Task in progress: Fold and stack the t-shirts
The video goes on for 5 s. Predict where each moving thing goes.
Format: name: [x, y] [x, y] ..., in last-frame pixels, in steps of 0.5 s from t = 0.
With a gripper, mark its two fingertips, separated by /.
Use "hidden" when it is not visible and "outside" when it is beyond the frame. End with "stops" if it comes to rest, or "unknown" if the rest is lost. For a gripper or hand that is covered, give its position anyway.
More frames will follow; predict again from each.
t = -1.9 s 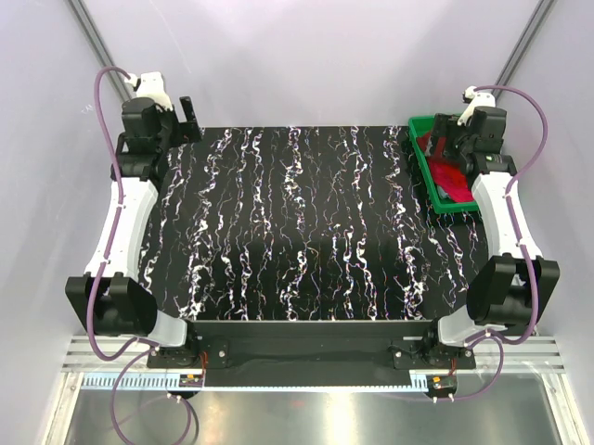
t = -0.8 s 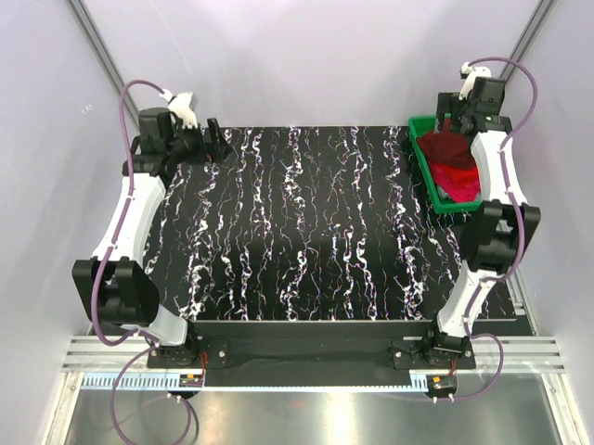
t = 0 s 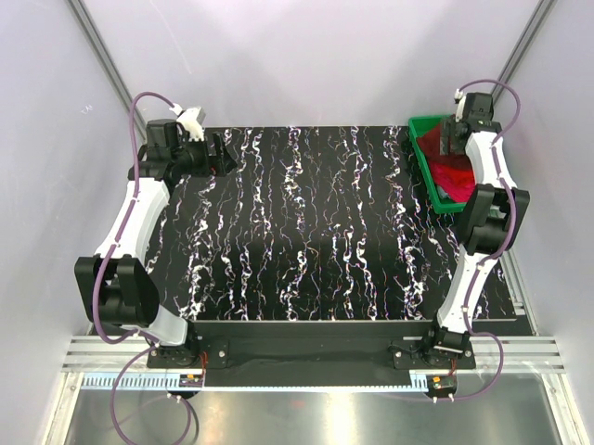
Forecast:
dark red t-shirt: [450, 146] [447, 139] [410, 116] [298, 195] [257, 224] [257, 224] [257, 224] [257, 224] [234, 193] [268, 180] [286, 174]
robot's left gripper: [211, 166]/[236, 165] [212, 165]/[237, 164] [195, 158]/[224, 155] [177, 152]/[208, 147] [195, 172]/[217, 171] [208, 215]/[226, 214] [207, 214]/[224, 213] [214, 217]/[214, 217] [216, 149]/[216, 149] [254, 120]/[269, 124] [233, 149]/[256, 153]
robot's right gripper: [447, 150]/[474, 149] [460, 138]/[466, 138] [418, 99]/[419, 99] [333, 125]/[355, 112] [335, 193]/[352, 179] [335, 186]/[353, 171] [337, 185]/[356, 169] [339, 186]/[358, 169] [346, 176]/[369, 159] [353, 158]/[380, 142] [344, 150]/[368, 135]

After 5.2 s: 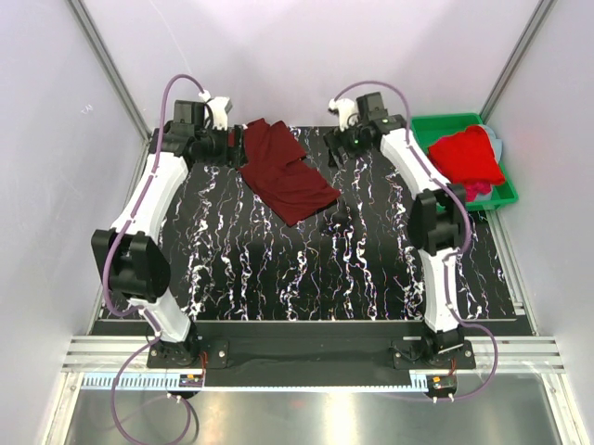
dark red t-shirt: [286, 174] [286, 174] [286, 174] [285, 173] [289, 161] [321, 151] [337, 220] [304, 205] [291, 213] [288, 225] [291, 232]
robot's left gripper: [223, 159]/[246, 162] [216, 164]/[240, 166] [213, 167]/[238, 169] [214, 168]/[239, 170] [207, 165]/[230, 165] [200, 152]/[223, 151] [225, 162]/[244, 161] [191, 144]/[214, 141] [177, 149]/[201, 145] [134, 172]/[160, 164] [139, 182]/[162, 172]
robot's right gripper: [329, 166]/[349, 153] [302, 187]/[318, 174] [310, 188]/[324, 177] [319, 181]/[319, 181] [320, 130]/[320, 130] [332, 93]/[332, 93] [338, 184]/[338, 184] [254, 147]/[254, 147] [282, 147]/[282, 147] [270, 159]/[270, 159] [274, 172]/[274, 172]

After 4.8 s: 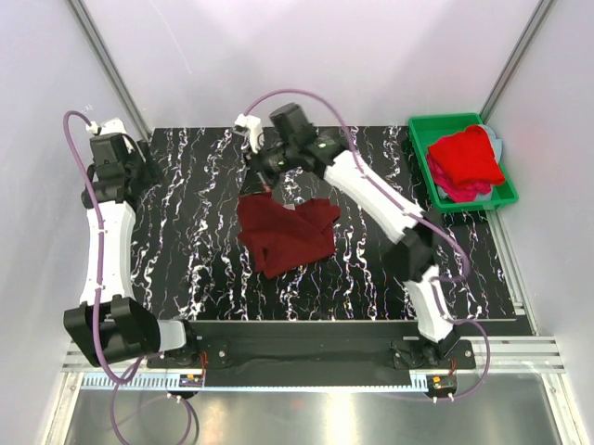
dark red t-shirt: [287, 232] [299, 233] [305, 234] [306, 234] [307, 234] [308, 233] [310, 233] [304, 192] [303, 198] [292, 209] [287, 215]
robot's left gripper: [132, 184]/[156, 174] [156, 183]/[177, 173] [215, 201]/[231, 196] [249, 202]/[260, 199] [252, 200]/[264, 198] [252, 210]/[263, 208] [264, 213]/[265, 213] [244, 165]/[244, 165] [219, 145]/[219, 145] [221, 172]/[221, 172] [225, 204]/[225, 204]
robot's right gripper: [243, 191]/[243, 191] [332, 201]/[332, 201] [345, 205]/[345, 205] [348, 207]/[348, 207] [353, 203]/[353, 203] [355, 201]/[355, 201] [357, 200]/[357, 200] [373, 165]/[373, 165] [376, 151]/[376, 151] [362, 171]/[384, 162] [291, 195]/[302, 183]

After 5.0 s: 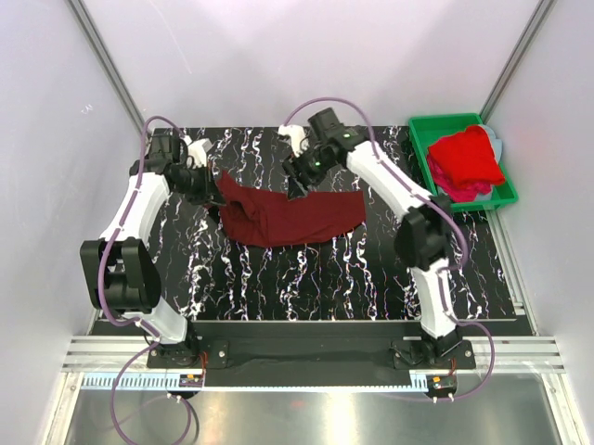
dark red t-shirt: [287, 215] [287, 215] [287, 215] [284, 214] [281, 150] [291, 179] [288, 228] [289, 232] [290, 232] [290, 232] [293, 227]
robot's left gripper: [225, 204]/[225, 204] [226, 210]/[226, 210] [225, 211]/[225, 211] [218, 205]/[218, 205] [199, 131]/[199, 131] [207, 172]/[207, 172] [208, 215]/[222, 212] [216, 220]/[226, 217] [210, 213]/[220, 210] [199, 228]/[208, 226] [208, 231]/[209, 231]
robot's right gripper: [289, 197]/[300, 186] [275, 207]/[283, 198] [261, 231]/[269, 222] [273, 210]/[273, 210] [328, 105]/[328, 105] [335, 144]/[335, 144] [314, 207]/[324, 198] [298, 182]/[308, 174] [307, 187]/[317, 179] [307, 187]/[317, 179] [308, 180]/[319, 172]

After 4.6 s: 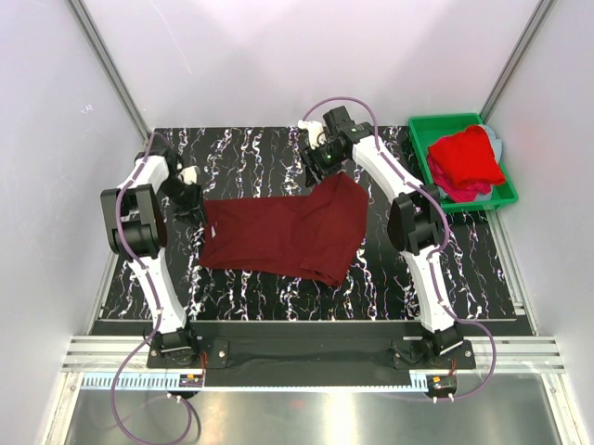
dark red t-shirt: [290, 232] [294, 225] [293, 211] [276, 179] [305, 201] [305, 201] [302, 198] [297, 193] [287, 188] [291, 207] [312, 200]
robot's left gripper: [199, 228]/[208, 226] [212, 228]/[212, 228] [223, 141]/[223, 141] [305, 131]/[305, 131] [270, 137]/[285, 142] [220, 160]/[236, 161] [211, 168]/[227, 168] [203, 169]/[224, 169] [187, 165]/[212, 163] [184, 163]/[210, 162] [225, 196]/[242, 197]
robot's right gripper: [307, 186]/[318, 179] [310, 176]/[321, 168] [323, 154]/[336, 146] [364, 138]/[379, 131] [365, 146]/[380, 137] [307, 236]/[313, 220] [307, 240]/[309, 236] [298, 197]/[298, 197] [265, 145]/[265, 145] [315, 129]/[315, 129] [363, 169]/[363, 169]

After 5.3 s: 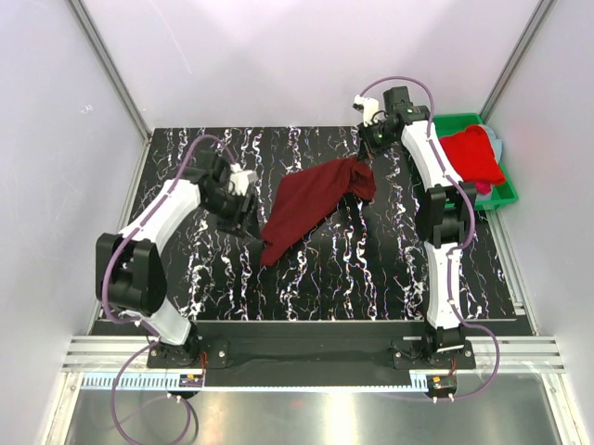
dark red t-shirt: [313, 201] [314, 199] [316, 198] [322, 173] [315, 162] [308, 211] [306, 215] stops
robot's left gripper: [245, 238]/[261, 240] [259, 242]/[275, 243] [271, 252]/[272, 252] [252, 181]/[252, 181] [218, 137]/[218, 137] [244, 173]/[244, 173] [248, 165]/[262, 174] [224, 167]/[245, 178] [226, 175]/[247, 185] stops
robot's right gripper: [359, 160]/[359, 160] [359, 155]/[359, 155] [360, 152]/[360, 152] [365, 130]/[365, 130] [390, 122]/[390, 122] [365, 170]/[365, 170] [363, 178]/[364, 178] [360, 197]/[371, 187] [343, 256]/[347, 243] [353, 275]/[356, 264] [353, 268]/[356, 258]

